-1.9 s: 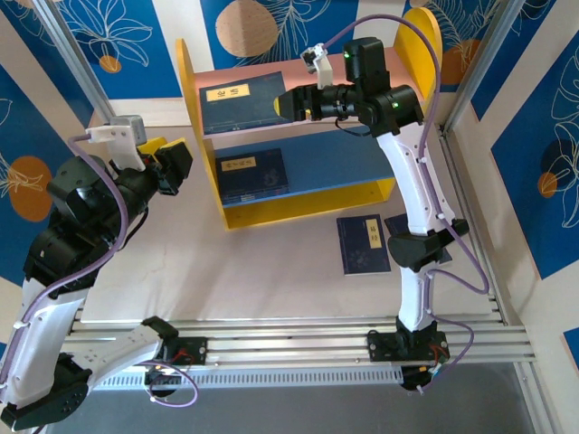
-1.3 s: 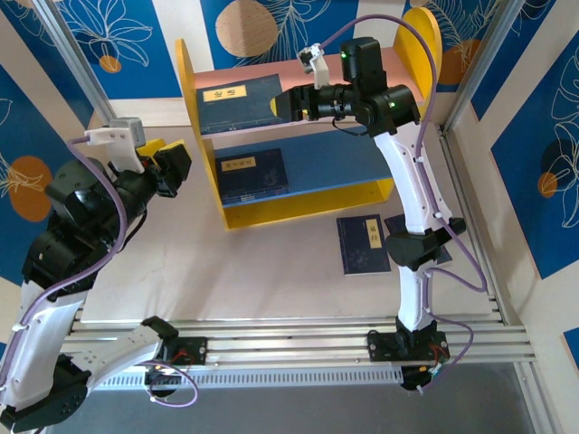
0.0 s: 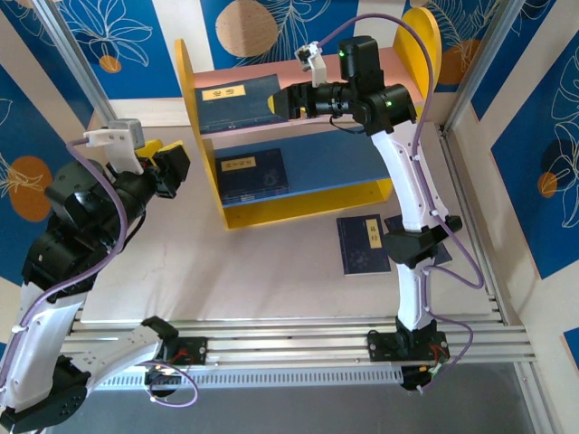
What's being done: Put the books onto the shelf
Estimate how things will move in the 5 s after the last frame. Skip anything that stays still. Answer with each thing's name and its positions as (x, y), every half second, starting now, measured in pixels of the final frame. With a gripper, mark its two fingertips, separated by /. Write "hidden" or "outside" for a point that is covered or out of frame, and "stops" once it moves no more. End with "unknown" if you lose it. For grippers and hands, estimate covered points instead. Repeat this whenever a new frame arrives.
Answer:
dark blue book with yellow label: (364, 244) (364, 244) (364, 244) (364, 244) (364, 244) (364, 244) (349, 246) (335, 247) (317, 252) (297, 259) (297, 259)
robot's left gripper: (162, 142)/(182, 143) (158, 144)/(179, 145) (155, 172)/(177, 172) (153, 194)/(177, 194) (185, 218)/(205, 218) (206, 241)/(222, 240) (217, 251)/(231, 249) (226, 257)/(239, 254) (229, 257)/(242, 254) (237, 260)/(250, 257) (251, 259)/(263, 258)
robot's right gripper: (268, 104)/(282, 100) (269, 104)/(283, 99) (274, 100)/(291, 96) (298, 119)/(320, 114) (334, 214)/(356, 212) (345, 239)/(367, 243) (341, 244)/(362, 248) (327, 246)/(347, 249) (271, 259)/(290, 258) (302, 254)/(321, 256) (308, 257)/(327, 260)

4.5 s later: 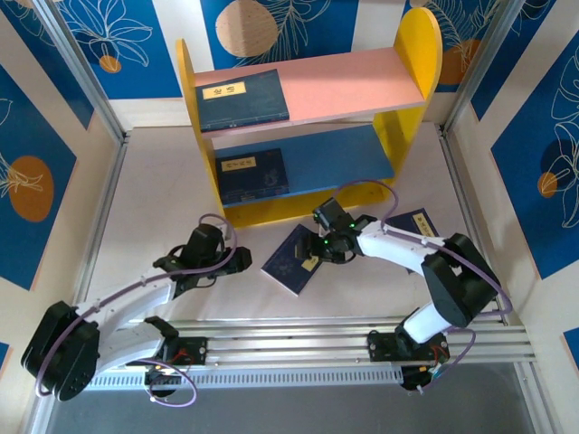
dark blue book with yellow label: (297, 259) (297, 259) (296, 259) (276, 257) (268, 257) (267, 258) (266, 259) (264, 259) (263, 259) (261, 257) (261, 251)
robot's left gripper: (237, 260)/(250, 257) (251, 259)/(263, 258) (252, 261)/(265, 259) (254, 261)/(267, 260) (245, 260)/(260, 259) (242, 260)/(257, 259) (237, 263)/(253, 261) (237, 265)/(253, 263) (236, 267)/(252, 264) (237, 266)/(253, 264) (237, 255)/(253, 252)
robot's right gripper: (301, 254)/(320, 256) (308, 258)/(327, 261) (304, 255)/(322, 259) (271, 240)/(286, 241) (270, 250)/(287, 249) (267, 255)/(285, 251) (267, 256)/(285, 252) (267, 256)/(283, 252) (271, 254)/(280, 251) (270, 253)/(279, 251) (263, 251)/(275, 249)

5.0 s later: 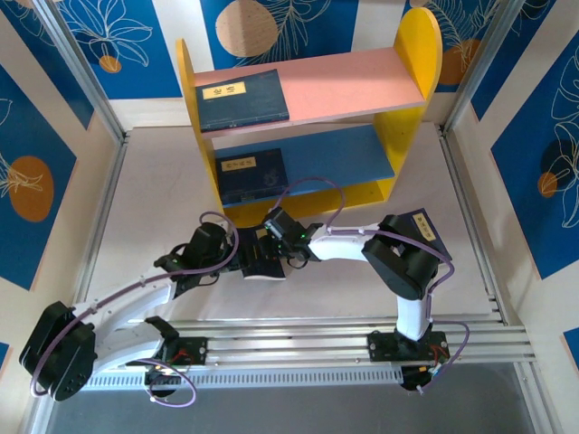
dark blue book with yellow label: (261, 251) (258, 254) (256, 256) (247, 251) (243, 255) (242, 250) (241, 245) (249, 181) (251, 98) (257, 63) (265, 41)
robot's left gripper: (237, 255)/(253, 252) (235, 261)/(250, 257) (234, 263)/(248, 258) (242, 252)/(253, 246) (231, 257)/(243, 252) (231, 258)/(233, 257) (235, 247)/(237, 247) (238, 188)/(240, 189) (238, 107)/(240, 108) (251, 46)/(254, 46) (257, 35)/(260, 36)
robot's right gripper: (263, 251)/(275, 249) (262, 251)/(274, 249) (260, 250)/(271, 248) (249, 254)/(260, 253) (248, 256)/(259, 254) (250, 258)/(261, 256) (282, 256)/(294, 254) (304, 207)/(319, 204) (315, 149)/(328, 145) (298, 107)/(307, 108) (288, 80)/(294, 83)

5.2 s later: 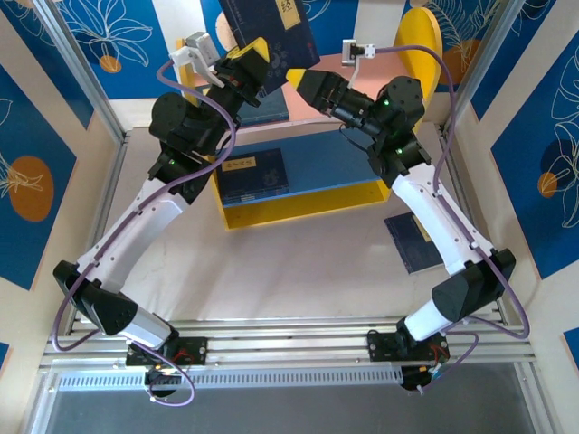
dark blue book with yellow label: (268, 32) (272, 31) (271, 37) (295, 38) (304, 57) (295, 85) (290, 90) (285, 95) (267, 81) (262, 67) (256, 68)
robot's left gripper: (260, 40)/(262, 41) (263, 38)/(265, 38) (264, 43)/(270, 42) (226, 73)/(244, 71) (236, 91)/(247, 90) (240, 97)/(250, 97) (241, 94)/(249, 94) (244, 90)/(245, 90) (231, 81)/(232, 81) (223, 69)/(224, 69) (217, 69)/(217, 68)
robot's right gripper: (288, 74)/(293, 77) (288, 65)/(290, 68) (290, 65)/(290, 65) (316, 73)/(317, 73) (328, 91)/(329, 90) (321, 114)/(323, 113) (315, 122)/(316, 121) (310, 121)/(311, 120) (304, 111)/(314, 106) (297, 101)/(304, 99) (293, 93)/(294, 93)

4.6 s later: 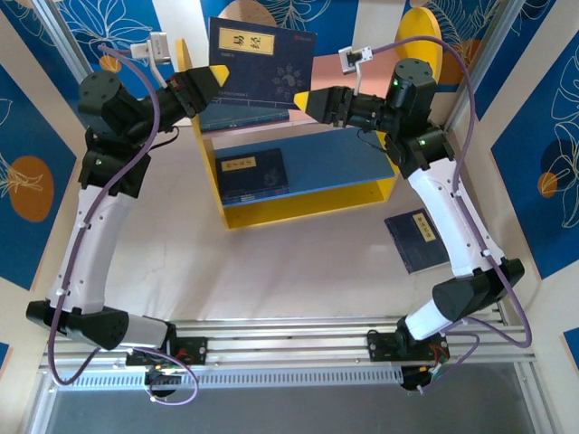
dark blue book with yellow label: (261, 64) (255, 68) (249, 73) (242, 77) (241, 80) (239, 84) (239, 88) (241, 93) (242, 98) stops
robot's left gripper: (224, 69)/(224, 69) (214, 70)/(216, 70) (162, 88)/(174, 87) (155, 97)/(170, 95) (154, 97)/(170, 96) (155, 99)/(171, 97) stops
robot's right gripper: (295, 98)/(300, 97) (293, 93)/(294, 93) (288, 94)/(289, 94) (284, 97)/(285, 97) (277, 102)/(278, 102) (276, 101)/(278, 101) (274, 101)/(278, 100) (274, 101)/(284, 100) stops

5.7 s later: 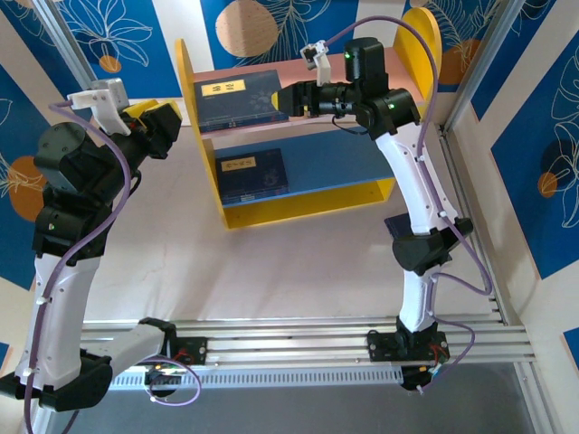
dark blue book with yellow label: (418, 241) (418, 241) (418, 241) (418, 241) (418, 241) (418, 241) (404, 241) (386, 240) (364, 241) (322, 251) (289, 259)
robot's left gripper: (156, 102)/(173, 101) (156, 102)/(173, 102) (154, 127)/(171, 126) (172, 191)/(187, 189) (183, 217)/(197, 215) (188, 224)/(200, 220) (185, 221)/(198, 218) (182, 218)/(196, 216) (182, 219)/(196, 217) (185, 223)/(198, 220) (200, 243)/(211, 239)
robot's right gripper: (272, 101)/(284, 98) (272, 100)/(284, 97) (295, 102)/(308, 98) (335, 204)/(352, 202) (378, 227)/(400, 236) (397, 233)/(416, 248) (390, 235)/(408, 248) (365, 232)/(384, 242) (334, 242)/(354, 247) (288, 263)/(308, 265) (255, 264)/(275, 263)

